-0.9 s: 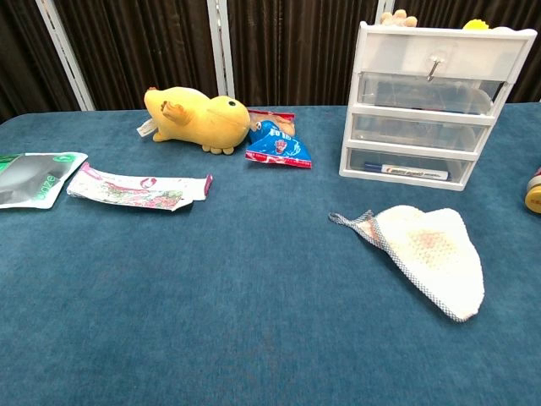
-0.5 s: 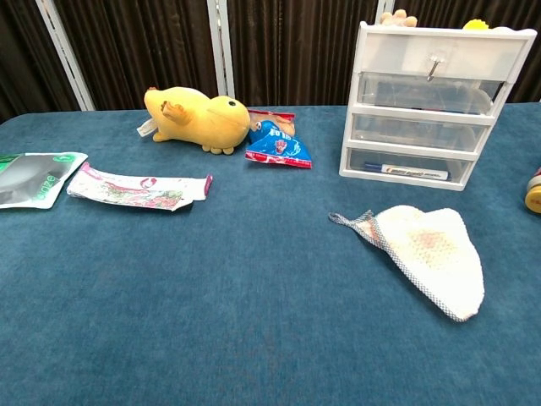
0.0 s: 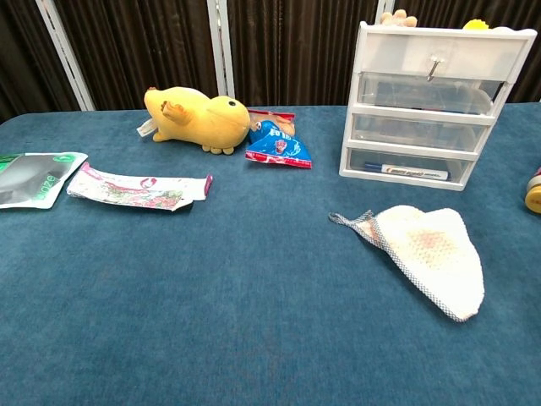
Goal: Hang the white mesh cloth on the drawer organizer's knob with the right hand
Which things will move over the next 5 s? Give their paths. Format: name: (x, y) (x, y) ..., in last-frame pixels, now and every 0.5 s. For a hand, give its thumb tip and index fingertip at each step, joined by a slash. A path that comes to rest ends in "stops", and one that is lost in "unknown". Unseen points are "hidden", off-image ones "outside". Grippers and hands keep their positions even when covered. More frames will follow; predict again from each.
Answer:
white mesh cloth: (428, 253) (428, 253) (428, 253) (420, 244) (415, 217) (444, 152) (472, 124) (485, 121) (487, 122) (495, 125) (496, 137)
five-fingered robot hand: outside (471, 273)/(441, 189) (432, 261)/(421, 207) (413, 245)/(413, 211) (404, 206)/(410, 175) (440, 138)/(452, 103) (470, 110)/(487, 76) (484, 107)/(502, 73) (486, 108)/(506, 74) (496, 111)/(515, 78) (496, 123)/(514, 89)

